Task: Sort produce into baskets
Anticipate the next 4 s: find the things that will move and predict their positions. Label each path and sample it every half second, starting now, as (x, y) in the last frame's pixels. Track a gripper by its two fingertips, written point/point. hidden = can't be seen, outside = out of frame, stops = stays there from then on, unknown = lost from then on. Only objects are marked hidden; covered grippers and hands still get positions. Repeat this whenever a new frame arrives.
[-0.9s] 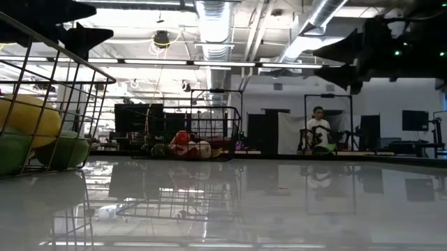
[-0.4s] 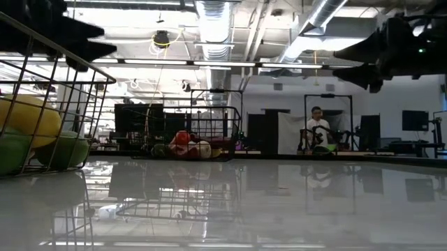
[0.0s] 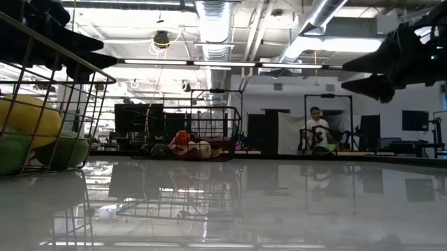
robot's left gripper: (117, 60)/(105, 48) (116, 64)/(105, 51) (115, 71)/(104, 56) stops

